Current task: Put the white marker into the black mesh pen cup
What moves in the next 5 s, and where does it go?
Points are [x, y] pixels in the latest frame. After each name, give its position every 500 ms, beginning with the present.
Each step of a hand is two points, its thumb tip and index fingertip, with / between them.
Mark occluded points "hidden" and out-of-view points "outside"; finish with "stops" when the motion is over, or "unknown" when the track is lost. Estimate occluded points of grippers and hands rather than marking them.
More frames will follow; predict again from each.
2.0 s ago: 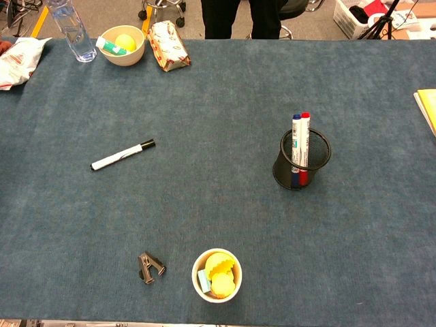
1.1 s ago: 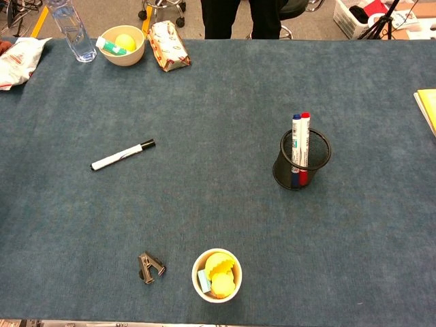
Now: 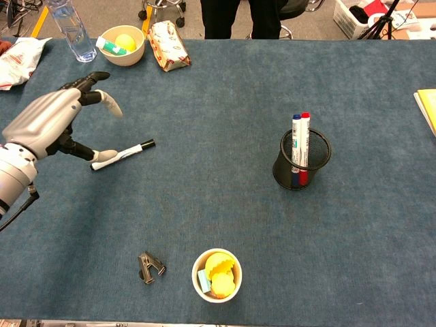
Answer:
left robot hand: [116, 153]/[121, 115] [146, 165]/[152, 131] [142, 161]/[146, 130] [151, 161]/[153, 136] [149, 154]/[151, 129] [145, 155]/[146, 130] [143, 155]/[144, 132] [141, 154]/[141, 134] [140, 155]/[138, 137] [140, 155]/[136, 140] [137, 152]/[135, 142]

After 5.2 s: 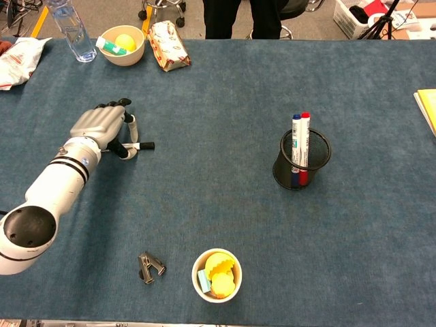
white marker with black cap: [121, 147] [122, 143] [119, 128] [101, 107] [74, 88] [68, 89] [65, 95] [63, 98] [63, 96] [66, 91] [113, 80]
black mesh pen cup: [301, 159] [301, 159] [301, 159] [301, 159] [301, 159] [299, 158] [294, 157] [291, 157] [291, 156] [294, 155] [287, 149]
white marker with blue cap: [296, 151] [296, 151] [296, 151] [296, 151] [296, 151] [294, 149] [289, 148] [285, 148] [285, 148] [287, 145] [279, 140]
white marker with red cap: [305, 149] [305, 149] [305, 149] [305, 149] [305, 149] [303, 148] [298, 148] [294, 148] [293, 148] [296, 145] [288, 140]
left robot hand: [136, 151]/[135, 142] [137, 147]/[136, 137] [133, 131]/[131, 120] [114, 109]/[111, 97] [87, 89]/[82, 76] [80, 90]/[75, 79] [77, 95]/[73, 84] [75, 98]/[71, 86] [75, 96]/[71, 84] [78, 91]/[73, 78] [122, 79]/[117, 66]
right robot hand: outside outside outside outside [356, 169]/[352, 106] [323, 172]/[321, 112] [301, 176]/[300, 118] [290, 179]/[293, 121] [286, 178]/[291, 120] [288, 175]/[295, 118] [281, 170]/[287, 111]

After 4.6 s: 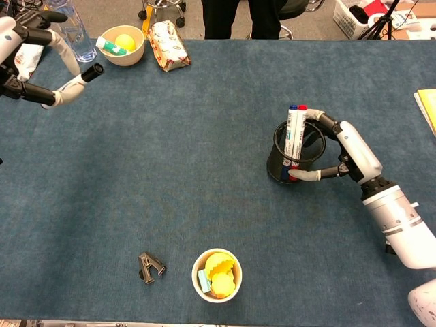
white marker with black cap: [72, 87] [123, 78] [166, 84] [196, 93] [221, 101] [228, 108] [232, 117] [236, 119] [234, 122] [228, 149] [243, 149]
black mesh pen cup: [296, 151] [285, 149] [267, 153] [250, 156] [234, 159] [224, 164] [219, 167] [216, 169] [217, 169] [218, 168] [234, 163]
white marker with blue cap: [289, 142] [277, 139] [260, 144] [242, 147] [225, 150] [216, 157] [211, 159] [208, 160] [208, 159] [210, 159] [226, 154]
white marker with red cap: [298, 142] [286, 139] [268, 143] [251, 145] [234, 148] [225, 154] [219, 156] [217, 156] [217, 157] [218, 154] [234, 149]
left robot hand: [83, 86]/[78, 74] [132, 78]/[127, 64] [172, 83]/[169, 69] [201, 92]/[199, 77] [226, 101]/[224, 86] [233, 109]/[230, 94] [237, 117]/[235, 102] [240, 120]/[237, 105] [238, 123]/[236, 108] [234, 119]/[239, 107] [218, 108]/[224, 97]
right robot hand: [290, 172]/[297, 114] [279, 170]/[285, 110] [263, 175]/[266, 114] [246, 178]/[247, 115] [231, 182]/[230, 118] [222, 188]/[219, 123] [217, 190]/[215, 126] [215, 191]/[213, 128] [215, 191]/[213, 128] [217, 191]/[215, 127] [233, 185]/[233, 122]

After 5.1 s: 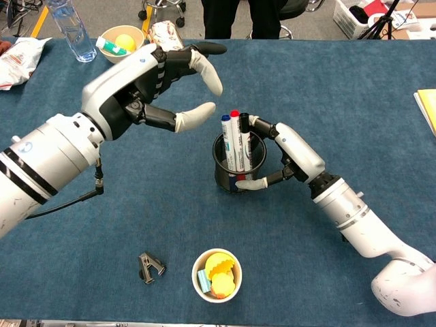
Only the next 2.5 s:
white marker with black cap: [247, 147] [256, 150] stops
black mesh pen cup: [238, 161] [250, 163] stops
white marker with blue cap: [230, 153] [240, 155] stops
white marker with red cap: [238, 148] [248, 151] stops
left robot hand: [215, 106]/[220, 94] [172, 86]/[178, 76] [157, 83]/[162, 72] [122, 79]/[126, 67] [61, 93]/[68, 76] [19, 117]/[26, 97]
right robot hand: [237, 184]/[238, 121] [248, 185]/[247, 124] [276, 167]/[277, 87] [325, 144]/[322, 58] outside outside

